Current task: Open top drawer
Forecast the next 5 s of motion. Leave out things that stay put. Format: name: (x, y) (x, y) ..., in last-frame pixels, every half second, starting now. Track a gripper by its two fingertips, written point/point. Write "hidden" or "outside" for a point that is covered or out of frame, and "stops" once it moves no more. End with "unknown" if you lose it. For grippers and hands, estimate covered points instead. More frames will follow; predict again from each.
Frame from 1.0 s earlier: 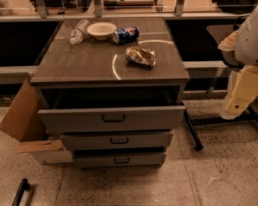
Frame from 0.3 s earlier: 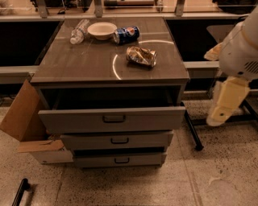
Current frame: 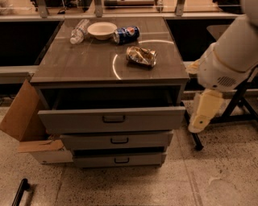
gray top drawer: (112, 102) (112, 102) (112, 102) (112, 102) (112, 102) (112, 102) (112, 102) (112, 105) (111, 114) (111, 122) (111, 129)
robot gripper with yellow fingers: (187, 70)/(193, 130) (177, 80)/(184, 135) (167, 89)/(176, 140) (160, 95)/(167, 143) (155, 98)/(161, 143) (150, 100)/(156, 142) (146, 104)/(152, 142) (145, 108)/(150, 139) (147, 122)/(151, 136) (151, 133)/(154, 143) (155, 144)/(156, 150)

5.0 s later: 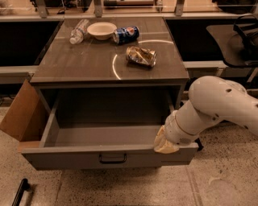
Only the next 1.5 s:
robot gripper with yellow fingers: (155, 144)/(156, 150) (160, 139)/(162, 145) (164, 126)/(169, 145) (167, 114)/(173, 148)

